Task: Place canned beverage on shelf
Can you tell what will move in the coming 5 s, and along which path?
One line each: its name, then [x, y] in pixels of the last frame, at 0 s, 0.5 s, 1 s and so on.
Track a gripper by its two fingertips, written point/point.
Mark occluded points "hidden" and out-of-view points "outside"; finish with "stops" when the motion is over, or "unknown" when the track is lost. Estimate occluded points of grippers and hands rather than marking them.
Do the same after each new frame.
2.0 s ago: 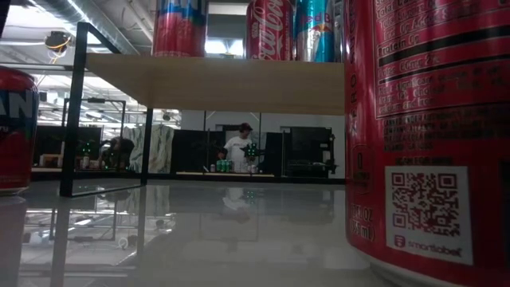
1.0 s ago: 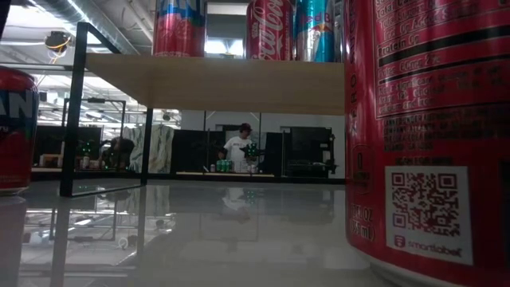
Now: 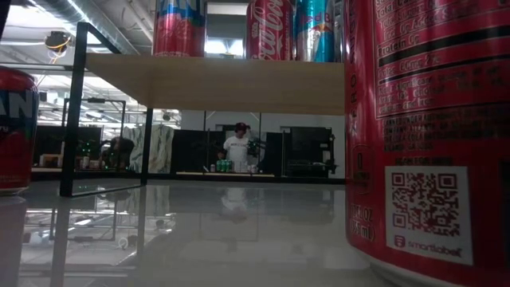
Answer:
robot's left gripper: [197, 15]/outside outside outside outside [187, 11]/outside [187, 27]/[191, 22] [184, 28]/[188, 24] outside outside [30, 9]/outside outside/[11, 47]

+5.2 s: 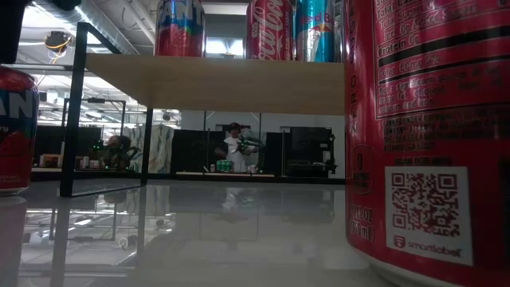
red Fanta can: [11, 131] [11, 131] [11, 131] [12, 131] [12, 131] hidden hidden hidden hidden [152, 11] [150, 12]
robot's left gripper: outside/[14, 62] [2, 81]/[25, 74] [5, 96]/[23, 97] [7, 100]/[20, 104] [7, 100]/[18, 103] outside outside outside outside outside outside

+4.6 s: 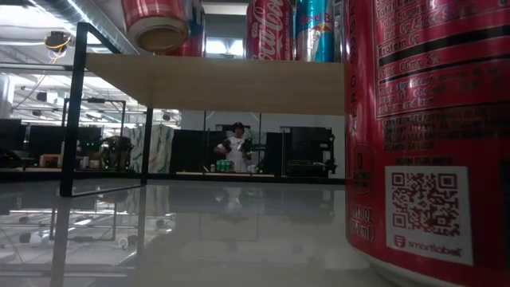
robot's right gripper: outside/[475, 113] outside/[475, 113] outside/[475, 113] outside/[475, 112] outside/[475, 112] outside/[475, 112] outside/[475, 112] outside/[475, 112] outside/[476, 111] outside/[479, 103] outside

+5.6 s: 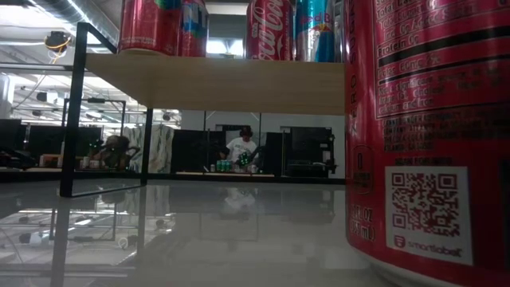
robot's right gripper: outside outside outside outside outside outside outside outside outside/[466, 21] stops

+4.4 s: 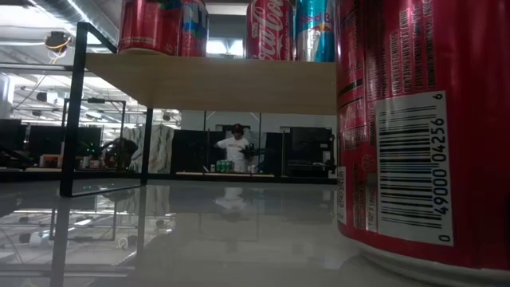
Star Wars Coca-Cola can: [437, 128] [437, 128] [432, 128] [413, 120] stops
robot's right gripper: outside/[464, 21] outside/[464, 19] outside/[471, 20] outside outside outside outside/[449, 10] outside outside outside outside

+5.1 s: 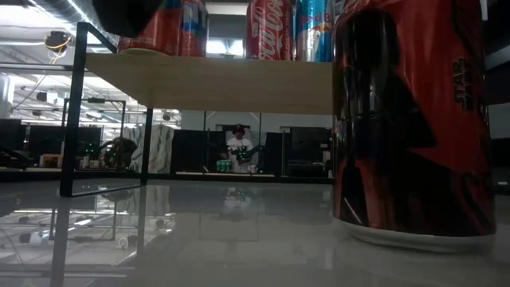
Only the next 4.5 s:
robot's right gripper: outside outside/[493, 53] outside/[480, 21] outside outside outside outside outside/[365, 25] [441, 22]/[358, 65] [445, 16]/[357, 68]

